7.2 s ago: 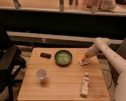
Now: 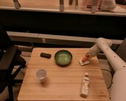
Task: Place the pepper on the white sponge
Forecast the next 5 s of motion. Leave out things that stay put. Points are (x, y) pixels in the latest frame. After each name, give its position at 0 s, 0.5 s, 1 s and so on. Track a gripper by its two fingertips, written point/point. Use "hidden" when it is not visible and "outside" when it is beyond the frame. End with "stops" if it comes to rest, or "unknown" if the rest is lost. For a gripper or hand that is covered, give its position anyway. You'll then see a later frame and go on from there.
robot's right gripper: (87, 59)/(86, 58) (87, 59)/(86, 58) (87, 59)/(86, 58) (88, 60)/(86, 58) (88, 60)/(86, 58) (88, 60)/(86, 58) (88, 60)/(86, 58) (88, 60)/(86, 58) (88, 60)/(86, 58) (88, 60)/(86, 58) (90, 62)/(84, 56)

